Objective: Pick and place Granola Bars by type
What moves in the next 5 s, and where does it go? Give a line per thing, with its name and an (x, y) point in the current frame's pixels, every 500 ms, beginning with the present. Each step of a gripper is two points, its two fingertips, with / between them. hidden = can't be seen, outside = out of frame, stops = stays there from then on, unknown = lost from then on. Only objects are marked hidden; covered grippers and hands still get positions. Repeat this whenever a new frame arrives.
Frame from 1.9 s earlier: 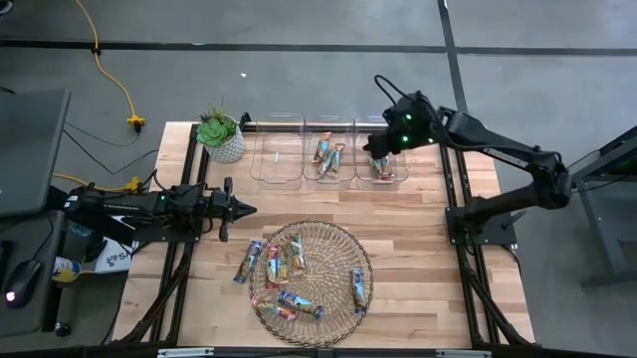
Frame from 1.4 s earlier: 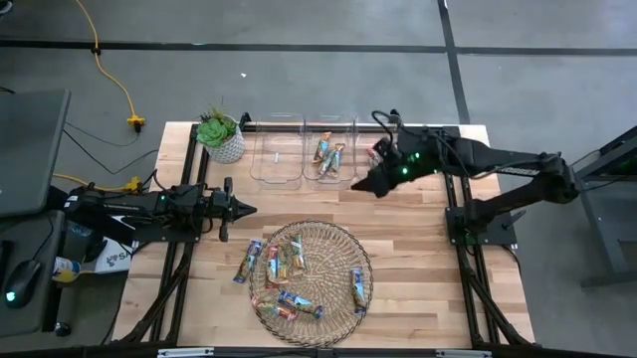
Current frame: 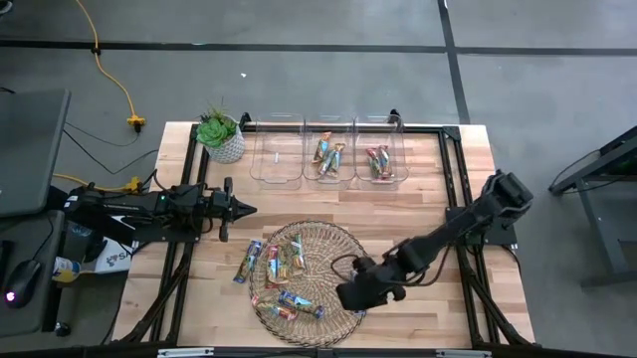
blue granola bar: (357, 290) (357, 290) (357, 290) (357, 290) (356, 290) (356, 290) (356, 290) (356, 289) (353, 285) (344, 289) (313, 275)
robot's right gripper: (350, 309)/(359, 308) (358, 292)/(367, 290) (350, 280)/(362, 275) (349, 286)/(362, 280) (346, 284)/(359, 279) (346, 283)/(359, 278) (350, 282)/(359, 278) (353, 281)/(358, 279) (351, 276)/(355, 275) (340, 283)/(342, 282) (305, 271)/(306, 269)

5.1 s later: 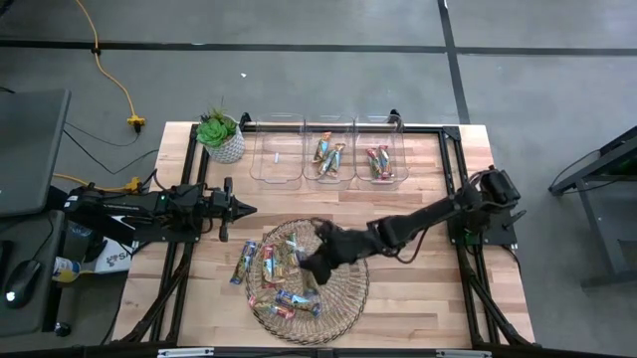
blue granola bar: (307, 272) (285, 232) (278, 200) (274, 171) (270, 142) (280, 147) (288, 155) stops
robot's right gripper: (299, 266)/(300, 264) (278, 228)/(279, 227) (270, 154)/(271, 152) (268, 120)/(269, 119) (269, 135)/(270, 135) (279, 144)/(281, 144) (287, 149)/(289, 149) (289, 151)/(291, 151) (284, 154)/(290, 152) (280, 140)/(287, 136) (279, 170)/(281, 162)

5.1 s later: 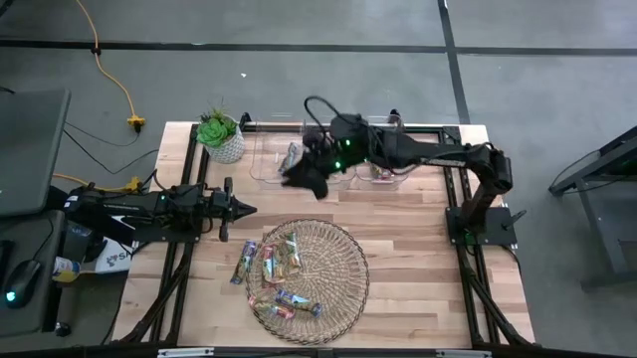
robot's right gripper: (282, 183)/(283, 175) (304, 230)/(306, 216) (294, 239)/(303, 229) (288, 253)/(297, 246) (288, 252)/(297, 244) (286, 251)/(299, 240) (287, 255)/(299, 244) (289, 257)/(300, 247) (295, 256)/(301, 250) (296, 255)/(300, 252) (290, 251)/(294, 247)

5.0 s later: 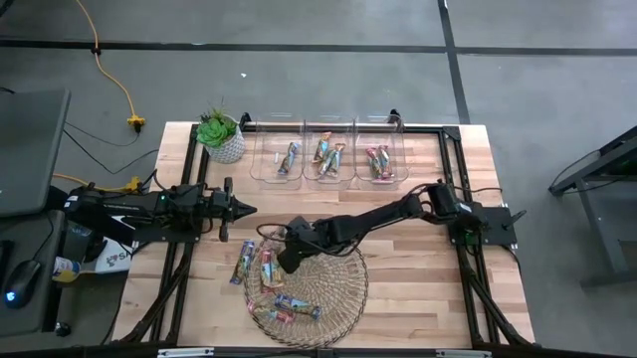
green granola bar: hidden (286, 238) (288, 207) (300, 166) (310, 140) (331, 126) hidden (329, 148) (329, 156) (329, 158) (328, 162)
robot's right gripper: (290, 251)/(294, 247) (286, 245)/(290, 241) (289, 217)/(292, 213) (300, 176)/(304, 173) (309, 150)/(313, 148) (329, 133)/(333, 131) (332, 127)/(337, 126) (330, 140)/(334, 139) (327, 149)/(331, 148) (325, 153)/(332, 151) (321, 152)/(330, 149)

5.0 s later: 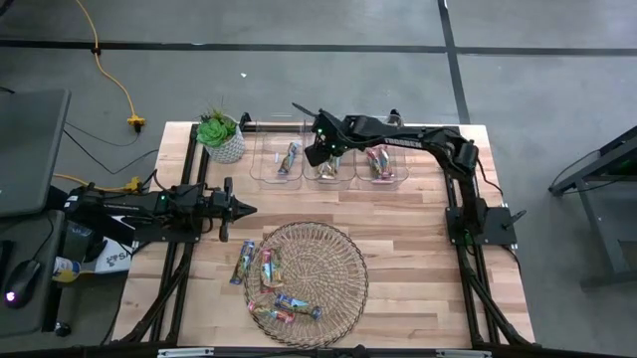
robot's right gripper: (321, 152)/(330, 149) (308, 162)/(314, 155) (308, 237)/(308, 224) (321, 291)/(323, 276) (321, 327)/(323, 312) (317, 328)/(318, 315) (309, 324)/(310, 310) (306, 319)/(307, 305) (304, 318)/(305, 297) stops

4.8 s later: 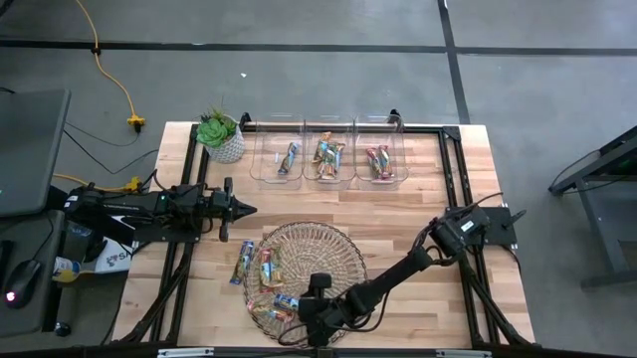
blue granola bar: (296, 304) (295, 303) (295, 302) (295, 303) (297, 308) (297, 309) (293, 307) (281, 299) (271, 294) (266, 263) (262, 219)
robot's right gripper: (301, 317)/(302, 297) (301, 314)/(303, 300) (303, 313)/(305, 303) (304, 312)/(305, 304) (303, 316)/(304, 308) (302, 315)/(304, 307) (300, 314)/(301, 306) (291, 306)/(293, 297) (277, 306)/(279, 294) (276, 289)/(277, 277) (263, 234)/(266, 223)

